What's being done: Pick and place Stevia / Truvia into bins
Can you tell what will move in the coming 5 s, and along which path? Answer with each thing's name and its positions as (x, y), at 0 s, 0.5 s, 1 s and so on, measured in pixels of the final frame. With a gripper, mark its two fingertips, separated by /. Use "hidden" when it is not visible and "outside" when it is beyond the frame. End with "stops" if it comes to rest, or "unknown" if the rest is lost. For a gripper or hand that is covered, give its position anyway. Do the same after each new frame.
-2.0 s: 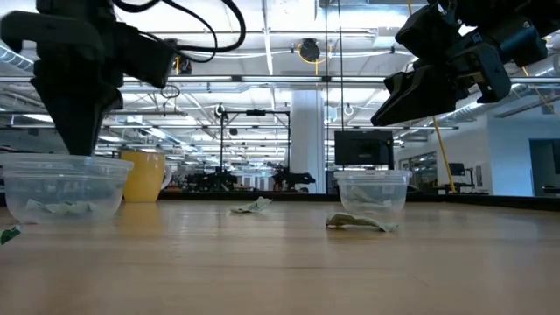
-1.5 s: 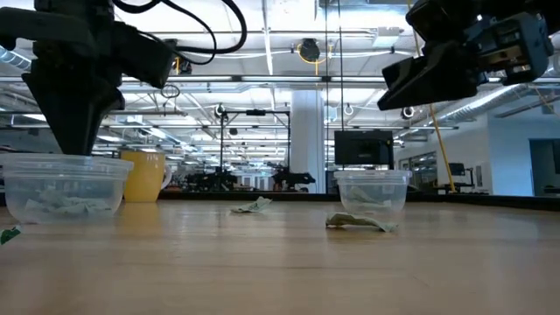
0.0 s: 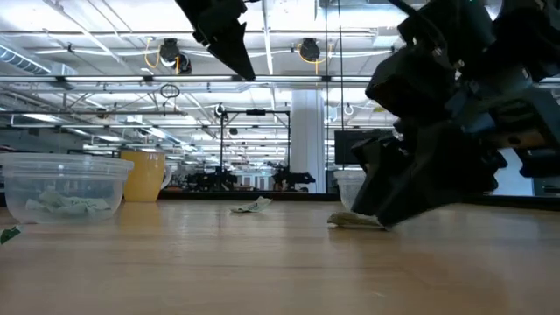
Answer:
crumpled sweetener packet: (361, 221) (360, 178) (359, 135) (370, 135) (382, 183) (373, 196) (370, 201) stops
crumpled sweetener packet: (252, 206) (252, 206) (252, 206) (252, 206) (252, 206) (252, 206) (252, 206) (252, 206) (252, 206) (252, 196) (252, 185)
robot's left gripper: (252, 79)/(254, 79) (252, 82)/(254, 82) (252, 82)/(254, 82) (252, 82)/(255, 82) (256, 81)/(258, 81) (265, 121)/(267, 122) (287, 171)/(287, 171) (261, 190)/(259, 193) (266, 194)/(266, 195) (261, 207)/(261, 209) (262, 181)/(262, 181)
robot's right gripper: (386, 221)/(363, 220) (374, 245)/(361, 241) (347, 170)/(347, 170) (381, 134)/(381, 134) (389, 180)/(389, 180) (384, 177)/(382, 175) (382, 175)/(378, 172) (382, 175)/(378, 172) (381, 174)/(377, 171) (376, 170)/(372, 167) (372, 132)/(368, 132)

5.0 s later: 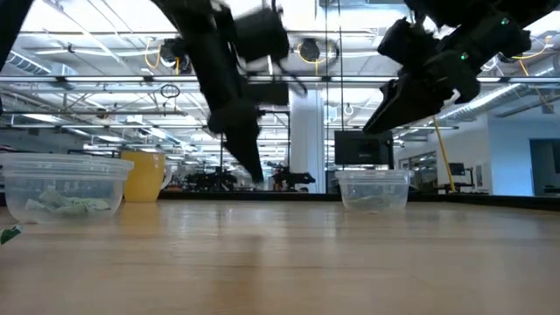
crumpled sweetener packet: (252, 185) (162, 178) (72, 171) (69, 190) (68, 190) (68, 190) (68, 190) (70, 190) (73, 190) stops
green and white sweetener packet: (5, 236) (5, 236) (5, 236) (5, 236) (5, 236) (5, 236) (7, 249) (13, 253) (122, 153) (260, 68) (329, 127)
robot's left gripper: (262, 181)/(262, 181) (181, 102)/(181, 101) (80, 172)/(80, 173) (70, 189)/(71, 191) (78, 149)/(77, 145) (80, 118)/(59, 94) (4, 245)/outside (21, 246)/outside (125, 177)/(125, 177) (271, 53)/(271, 53) (344, 115)/(344, 115)
robot's right gripper: (372, 132)/(368, 132) (346, 86)/(342, 87) (326, 55)/(325, 57) (326, 49)/(324, 52) (339, 21)/(331, 28) (340, 24)/(332, 31) (340, 24)/(332, 31) (340, 24)/(332, 31) (342, 30)/(333, 36) (335, 58)/(329, 60) (378, 83)/(381, 80)

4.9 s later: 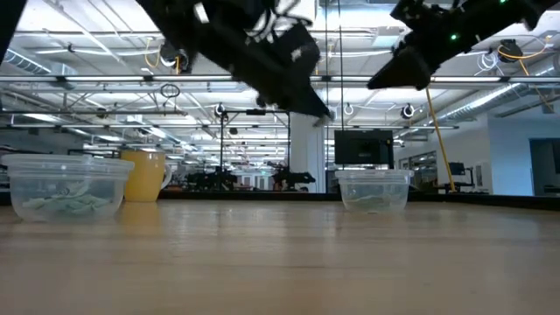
green and white sweetener packet: (323, 121) (353, 150) (364, 176) (371, 193) stops
robot's left gripper: (328, 108)/(328, 108) (356, 142)/(356, 142) (355, 148)/(356, 148) (268, 35)/(268, 34) (140, 11)/(139, 9) (130, 46)/(128, 44) (136, 63)/(135, 62) (134, 67)/(133, 65) (131, 89)/(130, 88) stops
robot's right gripper: (367, 87)/(370, 83) (396, 70)/(395, 72) (393, 81)/(393, 82) (405, 61)/(404, 64) (437, 49)/(433, 57) (437, 47)/(428, 58) (456, 52)/(445, 63) (460, 62)/(448, 72) (460, 71)/(448, 81) stops

